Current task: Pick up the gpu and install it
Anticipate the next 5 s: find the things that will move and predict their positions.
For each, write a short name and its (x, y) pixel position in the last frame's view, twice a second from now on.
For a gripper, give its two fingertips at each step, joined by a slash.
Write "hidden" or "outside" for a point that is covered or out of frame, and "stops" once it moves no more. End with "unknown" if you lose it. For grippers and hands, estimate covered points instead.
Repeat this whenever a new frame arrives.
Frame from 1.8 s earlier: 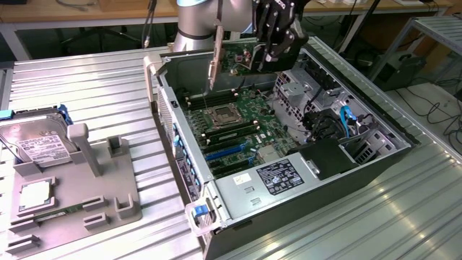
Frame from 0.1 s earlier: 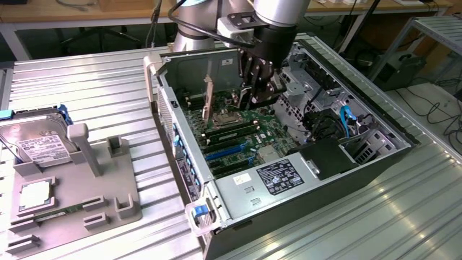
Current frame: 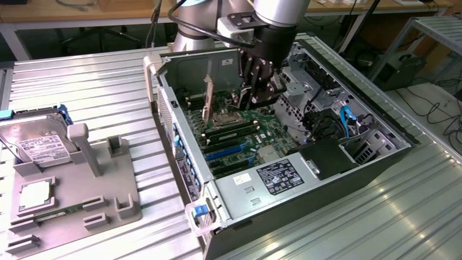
graphics card with metal bracket: (241, 100) (241, 102) (239, 107) (237, 112) (236, 117) (234, 120) (233, 123) (231, 125) (231, 128) (231, 130) (230, 132)
gripper: (246, 103)/(251, 109) (246, 105)/(250, 111) (246, 110)/(250, 116) (242, 114)/(246, 120) (242, 120)/(246, 126) (241, 123)/(245, 129) (237, 126)/(241, 132) (236, 128)/(239, 134) (236, 130)/(239, 136) (235, 132)/(239, 139) (234, 135)/(237, 141)

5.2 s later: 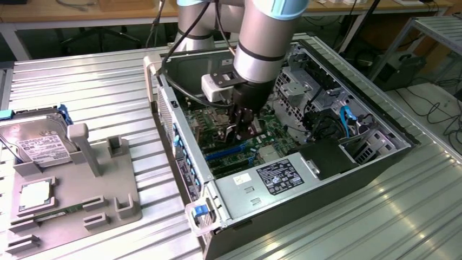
gripper: (233, 136)/(236, 142) (232, 137)/(236, 143) (231, 138)/(235, 144) (230, 140)/(234, 146) (229, 140)/(233, 147) (228, 142)/(232, 148) stops

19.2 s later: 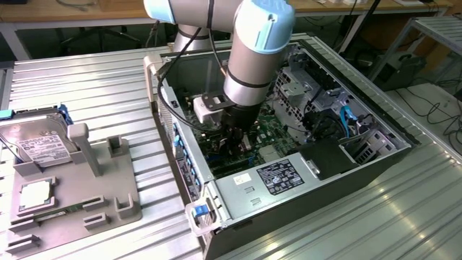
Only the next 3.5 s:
gripper: (225, 148)/(228, 155) (225, 143)/(230, 152) (227, 138)/(232, 146) (228, 131)/(234, 140) (230, 126)/(235, 135) (231, 129)/(233, 132) stops

